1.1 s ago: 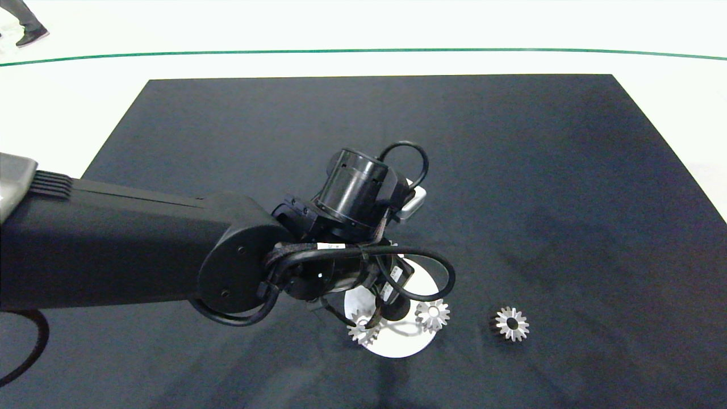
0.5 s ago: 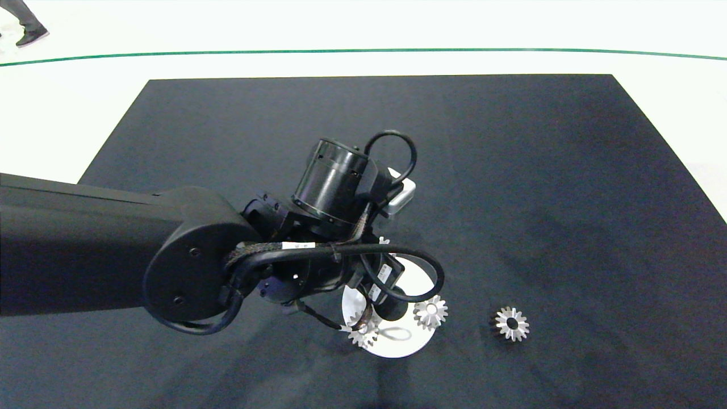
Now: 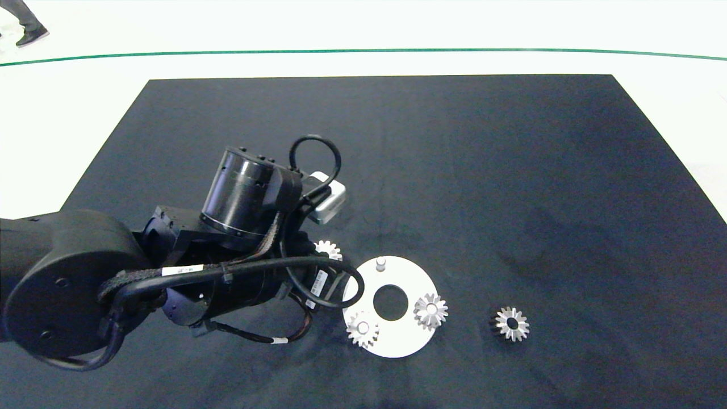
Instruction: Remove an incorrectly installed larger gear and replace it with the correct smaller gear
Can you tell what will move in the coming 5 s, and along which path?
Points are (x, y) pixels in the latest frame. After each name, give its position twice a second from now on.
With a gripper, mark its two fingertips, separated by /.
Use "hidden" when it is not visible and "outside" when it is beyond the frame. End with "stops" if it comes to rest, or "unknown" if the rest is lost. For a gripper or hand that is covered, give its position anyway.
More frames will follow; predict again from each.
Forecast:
larger silver gear: (326, 254) (289, 263) (284, 266) (282, 269) stops
robot's left gripper: (329, 258)/(332, 260) (269, 249)/(319, 282) (260, 248)/(311, 281) (175, 201)/(241, 223) outside/(48, 137) outside outside outside outside outside outside
robot's right gripper: outside outside outside (665, 297)/(699, 228) (563, 323)/(599, 262) (526, 340)/(558, 278) (511, 352)/(538, 289) (504, 342)/(527, 291) (507, 340)/(525, 298) (507, 336)/(521, 303) (507, 335)/(516, 312)

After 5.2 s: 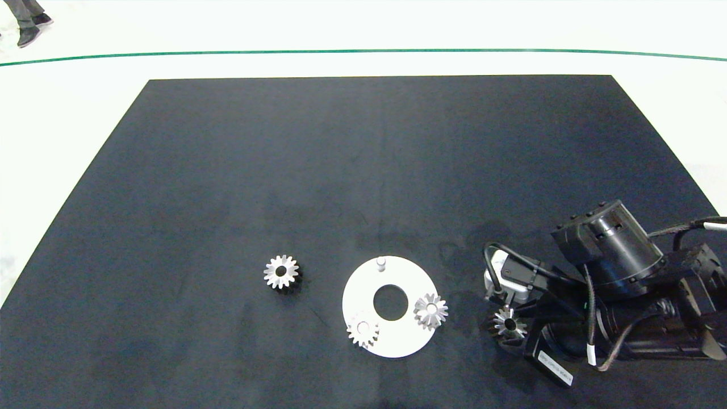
smaller silver gear: (509, 325) (495, 296) (474, 267) (409, 238) (395, 243) (386, 248) (382, 253) stops
robot's right gripper: (506, 336)/(514, 316) (503, 323)/(509, 308) (469, 267)/(476, 251) (405, 244)/(413, 231) (396, 251)/(404, 238) (385, 255)/(393, 243) (381, 260)/(389, 247) (382, 260)/(390, 248) (383, 262)/(391, 250) (380, 260)/(388, 248) (365, 283)/(401, 230)

